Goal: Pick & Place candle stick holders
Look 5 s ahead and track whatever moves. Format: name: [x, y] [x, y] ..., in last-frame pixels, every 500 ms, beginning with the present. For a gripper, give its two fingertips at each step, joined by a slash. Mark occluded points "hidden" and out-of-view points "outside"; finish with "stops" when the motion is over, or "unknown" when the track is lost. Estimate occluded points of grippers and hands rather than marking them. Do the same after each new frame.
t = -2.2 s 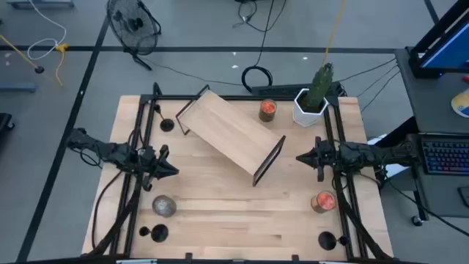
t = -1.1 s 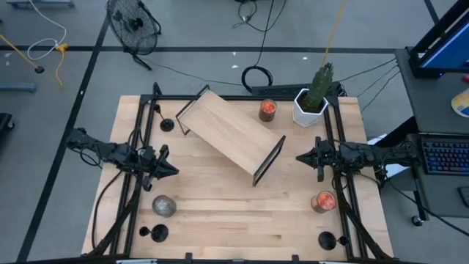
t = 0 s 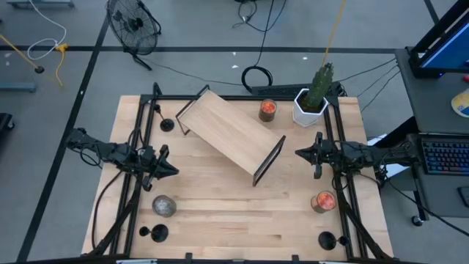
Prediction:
robot's left gripper: [179, 172]/[178, 174] [180, 168]/[179, 169] [174, 139]/[174, 140] [162, 117]/[162, 118] [150, 95]/[151, 96] [170, 99]/[171, 100] [172, 97]/[174, 97] [175, 96]/[176, 97] [163, 102]/[165, 102] [156, 104]/[157, 104] [149, 106]/[153, 106]
robot's right gripper: [296, 152]/[296, 151] [296, 149]/[296, 149] [297, 148]/[297, 148] [300, 138]/[300, 138] stops

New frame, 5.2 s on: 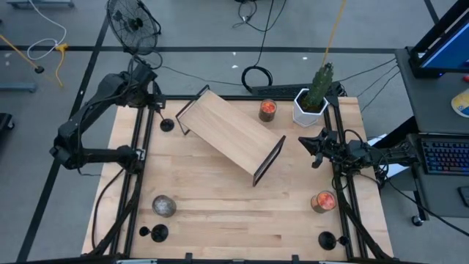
black candlestick holder: [164, 120] [164, 120] [164, 120] [164, 120] [164, 120] [164, 120] [164, 120] [156, 117] [157, 119] [153, 97] [160, 79]
robot's left gripper: [144, 103]/[151, 103] [147, 101]/[156, 101] [149, 104]/[157, 104] [146, 106]/[154, 106] [147, 109]/[155, 109] [149, 110]/[158, 110] [154, 111]/[155, 111] [151, 110]/[151, 110] [150, 114]/[151, 114] [144, 95]/[145, 95] [146, 76]/[146, 76]

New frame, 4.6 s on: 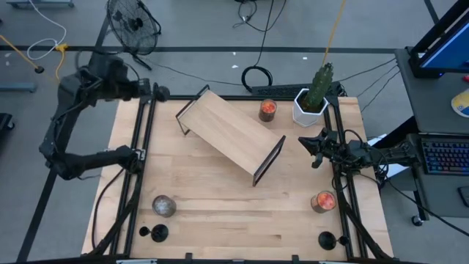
black candlestick holder: [152, 92] [162, 76] [191, 78] [204, 91] [203, 92] [205, 94] stops
robot's left gripper: [143, 89]/[144, 89] [150, 73]/[150, 73] [177, 72]/[178, 72] [192, 82]/[193, 82] [192, 84]/[192, 84] [197, 86]/[197, 86] [198, 82]/[201, 82] [198, 79]/[204, 79] [190, 84]/[194, 84] [178, 111]/[180, 115] [190, 137]/[195, 140]

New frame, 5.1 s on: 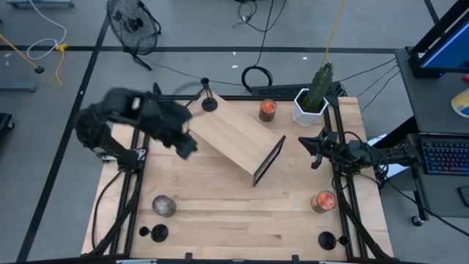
robot's left gripper: [194, 147]/[198, 151] [192, 190]/[198, 195] [175, 213]/[183, 213] [154, 228]/[162, 227] [144, 233]/[153, 232] [143, 231]/[151, 230] [145, 232]/[153, 231] [145, 231]/[153, 230] [140, 230]/[148, 229] [147, 232]/[149, 232] [152, 233]/[154, 233]

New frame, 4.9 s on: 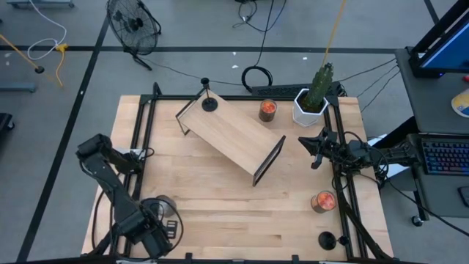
black candlestick holder: [158, 234] [178, 233] [212, 208] [230, 169] [221, 129] [215, 104] [210, 115] [204, 107] [200, 105] [198, 110] [197, 113]
robot's left gripper: [151, 232]/[152, 232] [166, 233]/[167, 234] [204, 203]/[205, 203] [215, 165]/[216, 165] [204, 124]/[205, 124] [197, 97]/[198, 98] [198, 110]/[199, 110] [192, 100]/[193, 101] [185, 95]/[186, 96] [184, 96]/[185, 97] [185, 107]/[185, 108]

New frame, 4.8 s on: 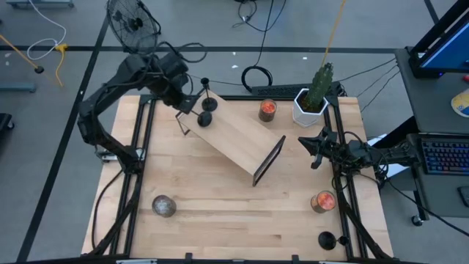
robot's left gripper: [185, 106]/[186, 107] [182, 104]/[183, 105] [182, 105]/[183, 105] [180, 103]/[183, 104] [180, 103]/[183, 104] [184, 100]/[187, 101] [191, 99]/[193, 100] [182, 98]/[185, 100] [177, 107]/[180, 109] [178, 127]/[183, 130] [175, 112]/[188, 122]

